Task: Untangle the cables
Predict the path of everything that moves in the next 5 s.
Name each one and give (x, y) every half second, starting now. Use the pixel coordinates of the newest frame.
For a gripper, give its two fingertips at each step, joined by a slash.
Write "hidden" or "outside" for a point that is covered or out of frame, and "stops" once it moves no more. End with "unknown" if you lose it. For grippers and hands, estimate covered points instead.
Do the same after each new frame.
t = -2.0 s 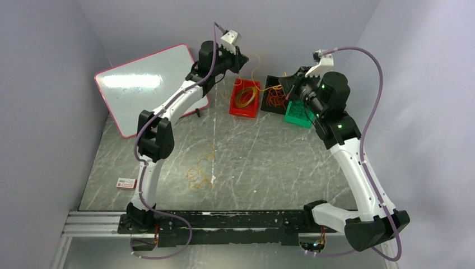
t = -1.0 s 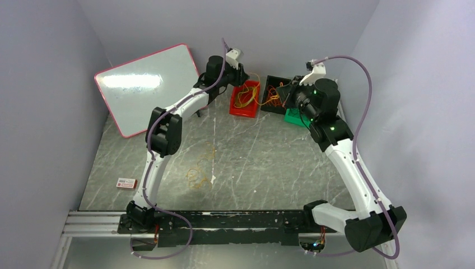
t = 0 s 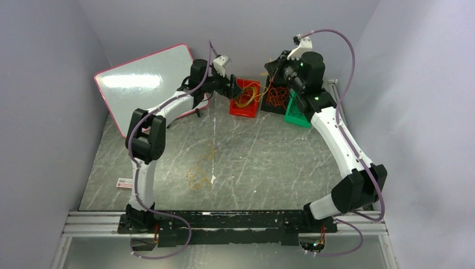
robot's left gripper: (232, 83)/(244, 92) (211, 94)/(226, 101) (185, 100)/(205, 105) (180, 105)/(200, 110) (182, 109)/(202, 115) (182, 110)/(202, 115) (184, 111)/(203, 117) stops
robot's right gripper: (266, 65)/(266, 65) (250, 52)/(250, 52) (235, 72)/(235, 72) (240, 79)/(240, 79) (239, 90)/(242, 90) (239, 79)/(248, 79) (254, 90)/(262, 91) (258, 96)/(264, 97) (257, 101)/(261, 102) (255, 104)/(259, 105) (256, 104)/(257, 104)

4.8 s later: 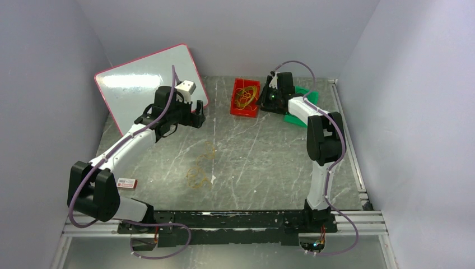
yellow cable: (200, 172) (200, 172) (200, 172) (200, 172) (200, 172) (200, 172) (200, 172) (200, 172) (200, 172) (200, 172) (211, 146)
robot's left gripper: (186, 113)/(204, 118) (186, 113)/(204, 118) (186, 113)/(204, 119) (186, 113)/(204, 119) (187, 114)/(205, 120) (187, 115)/(204, 120) (185, 115)/(203, 119) (172, 130)/(191, 131) (168, 135)/(188, 135) stops
robot's right gripper: (256, 104)/(257, 104) (258, 103)/(258, 103) (254, 98)/(254, 98) (246, 93)/(246, 93) (245, 95)/(246, 95) (247, 77)/(254, 77) (230, 100)/(238, 98) (208, 147)/(217, 141) (204, 148)/(212, 141) (208, 147)/(210, 144) (219, 125)/(219, 125)

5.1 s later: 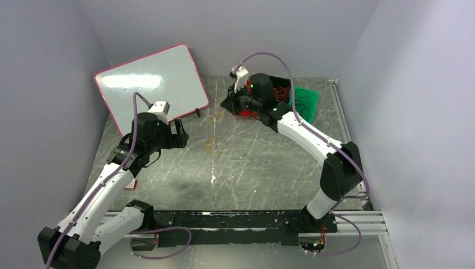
yellow cable: (215, 135) (236, 95) (244, 85) (246, 80) (243, 85) (243, 88) (247, 87) (249, 86) (252, 84) (257, 81) (263, 78)
robot's right gripper: (221, 104)/(221, 104) (245, 56)/(245, 56) (253, 31)/(253, 31) (263, 17)/(263, 17) (256, 47)/(256, 47) (267, 63)/(267, 63) (284, 50)/(284, 50) (295, 49)/(295, 49) (304, 46)/(304, 46) (312, 39)/(312, 39) (314, 28)/(314, 28)

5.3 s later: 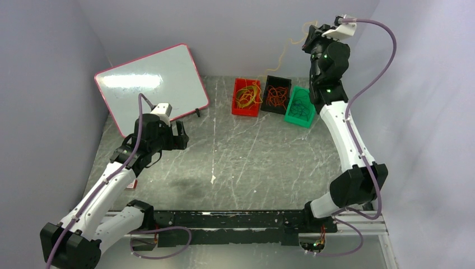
yellow cable: (267, 76) (256, 75) (249, 83) (248, 91) stops
robot's left gripper: (168, 137)/(187, 137) (168, 137)/(187, 137) (176, 127)/(195, 129) (209, 97)/(225, 101) (234, 94)/(245, 101) (236, 99)/(247, 108) (243, 96)/(244, 97) (240, 97)/(243, 99) (235, 97)/(243, 102) (238, 98)/(242, 101) (240, 101)/(241, 101)
robot's right gripper: (312, 26)/(312, 26) (280, 25)/(280, 25) (267, 43)/(267, 43) (267, 70)/(267, 70) (264, 72)/(264, 72) (267, 57)/(267, 57) (264, 62)/(264, 62) (261, 65)/(261, 66) stops

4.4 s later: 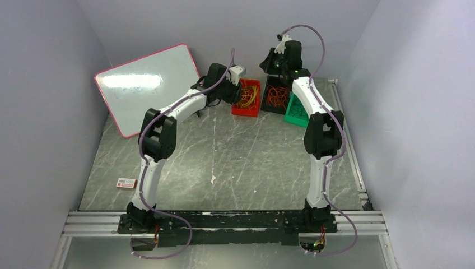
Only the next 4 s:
robot's left gripper: (238, 98)/(242, 101) (240, 102)/(241, 102) (243, 96)/(243, 96) (241, 96)/(245, 98) (236, 93)/(246, 99) (222, 76)/(236, 83) (198, 80)/(216, 85) (166, 104)/(189, 106) (146, 131)/(170, 129)
robot's right gripper: (261, 66)/(261, 66) (261, 66)/(261, 66) (256, 79)/(256, 79) (246, 94)/(246, 94) (247, 93)/(248, 93) (247, 84)/(252, 84) (253, 76)/(265, 76) (264, 83)/(284, 84) (276, 117)/(297, 115)

